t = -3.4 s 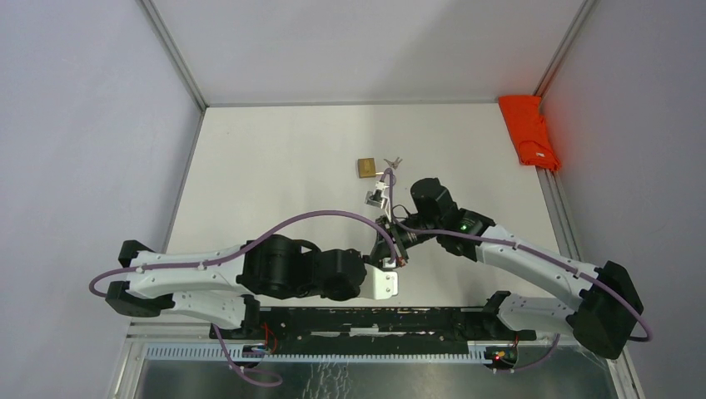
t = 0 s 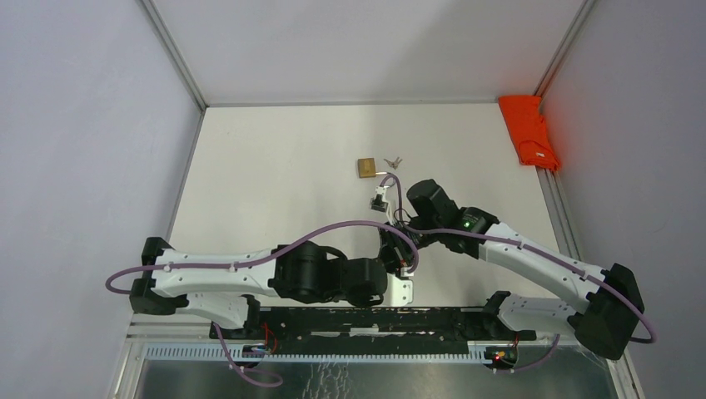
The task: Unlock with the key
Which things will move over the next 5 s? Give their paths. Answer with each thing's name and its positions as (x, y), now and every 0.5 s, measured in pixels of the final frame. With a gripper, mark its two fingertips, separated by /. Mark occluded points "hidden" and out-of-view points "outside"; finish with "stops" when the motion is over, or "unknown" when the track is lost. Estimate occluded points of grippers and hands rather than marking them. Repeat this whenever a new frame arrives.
robot's left gripper: (359, 273)/(359, 283) (354, 270)/(353, 279) (360, 265)/(360, 275) (369, 266)/(369, 276) (376, 267)/(376, 277) (385, 249)/(387, 259) (375, 202)/(382, 210) (369, 187)/(377, 192) (376, 195)/(384, 201) (382, 196)/(389, 202) (384, 197)/(391, 203)
robot's right gripper: (371, 278)/(371, 278) (365, 275)/(365, 275) (361, 278)/(361, 278) (373, 277)/(373, 277) (382, 270)/(382, 270) (384, 265)/(384, 265) (393, 246)/(393, 246) (380, 228)/(380, 228) (369, 223)/(369, 223) (377, 220)/(377, 220) (385, 218)/(385, 218)

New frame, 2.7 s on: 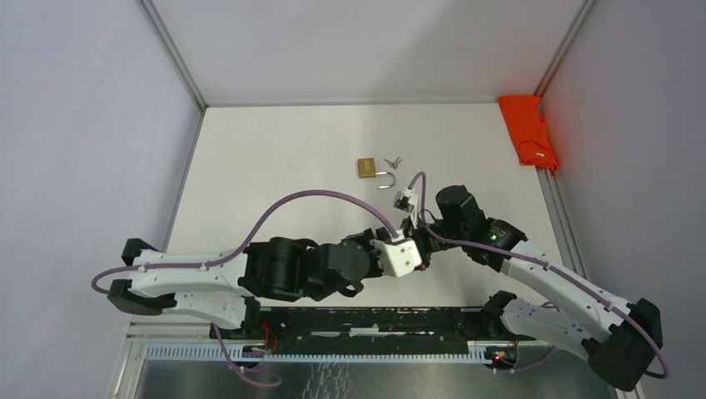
robot's left gripper: (384, 235)/(388, 244) (373, 197)/(381, 203) (374, 192)/(382, 197) (377, 196)/(385, 201) (384, 196)/(391, 202) (384, 198)/(391, 204) (372, 210)/(379, 216) (366, 235)/(371, 243) (360, 262)/(362, 271) (353, 247)/(356, 256) (353, 242)/(357, 251)
robot's right gripper: (387, 267)/(387, 267) (389, 239)/(389, 239) (375, 223)/(375, 223) (370, 222)/(370, 222) (379, 219)/(379, 219) (387, 216)/(387, 216) (394, 208)/(394, 208) (395, 213)/(395, 213) (385, 242)/(385, 242) (380, 244)/(380, 244) (374, 235)/(374, 235)

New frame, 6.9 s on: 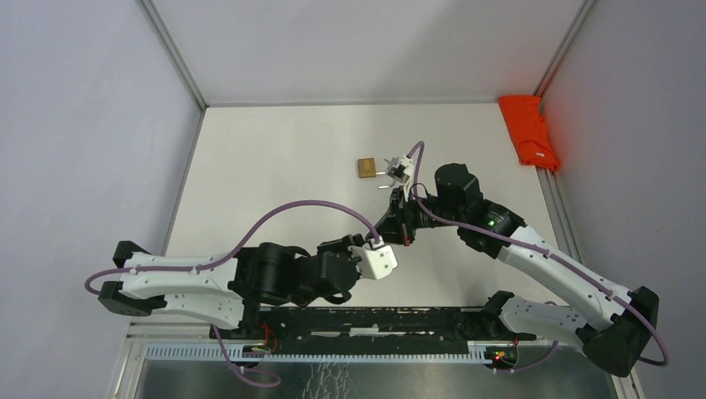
robot's right gripper: (367, 238)/(367, 238) (365, 240)/(365, 240) (363, 240)/(363, 240) (361, 238)/(361, 238) (356, 239)/(356, 239) (352, 235)/(352, 235) (351, 233)/(351, 233) (356, 245)/(356, 245) (367, 247)/(367, 247) stops

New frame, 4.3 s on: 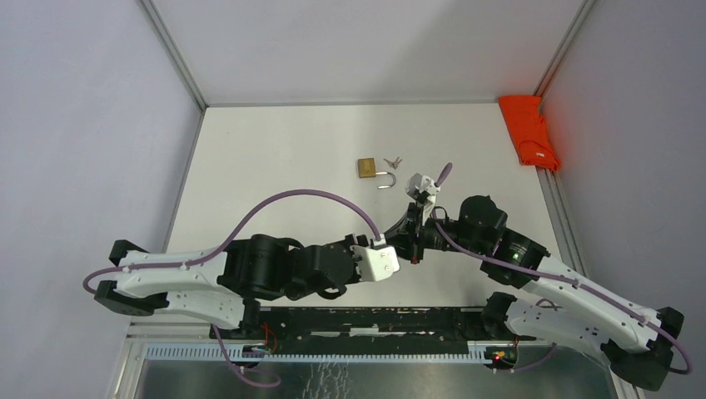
small silver key: hidden hidden hidden hidden hidden hidden hidden (397, 231) (391, 233) (383, 235) (382, 234)
robot's left gripper: (361, 248)/(364, 257) (361, 245)/(364, 254) (355, 243)/(358, 252) (352, 232)/(356, 241) (349, 232)/(352, 241) (352, 237)/(354, 246) (373, 232)/(377, 241) (377, 230)/(381, 239) (374, 232)/(377, 241) stops
robot's right gripper: (371, 243)/(371, 243) (370, 242)/(370, 242) (364, 241)/(364, 241) (361, 231)/(361, 231) (355, 229)/(355, 229) (358, 232)/(358, 232) (385, 227)/(385, 227) (398, 227)/(398, 227) (391, 229)/(391, 229) (386, 230)/(386, 230) (383, 230)/(383, 230)

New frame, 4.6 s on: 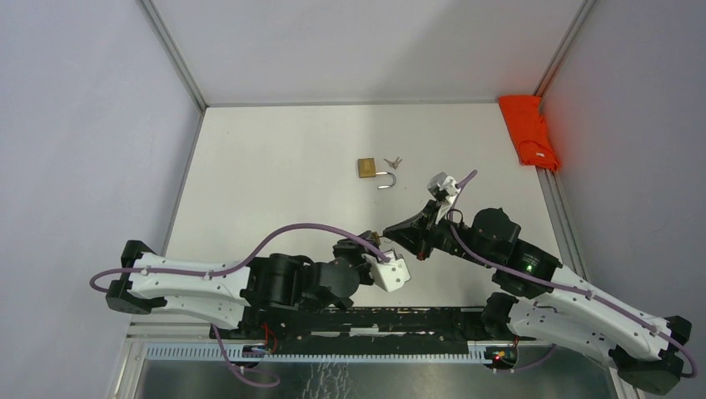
small brass padlock: (374, 238) (374, 237) (374, 237) (371, 234) (369, 231) (373, 232) (377, 234) (383, 257) (389, 282) (388, 274) (387, 266)
small silver key: (383, 235) (382, 234) (381, 234) (378, 231) (375, 228) (380, 229) (386, 230) (388, 237) (391, 245) (395, 249) (400, 253)
robot's left gripper: (373, 235)/(376, 243) (372, 234)/(376, 243) (372, 233)/(375, 241) (370, 232)/(373, 241) (368, 228)/(372, 236) (367, 223)/(370, 231) (375, 229)/(379, 238) (376, 238)/(379, 247) (389, 279)/(389, 288) (388, 270)/(389, 279) (387, 262)/(388, 270)
robot's right gripper: (384, 230)/(384, 230) (383, 231)/(383, 231) (382, 230)/(382, 230) (380, 229)/(380, 229) (377, 225)/(377, 225) (374, 220)/(374, 220) (387, 224)/(387, 224) (396, 226)/(396, 226) (392, 239)/(392, 239) (396, 242)/(396, 242) (402, 247)/(402, 247)

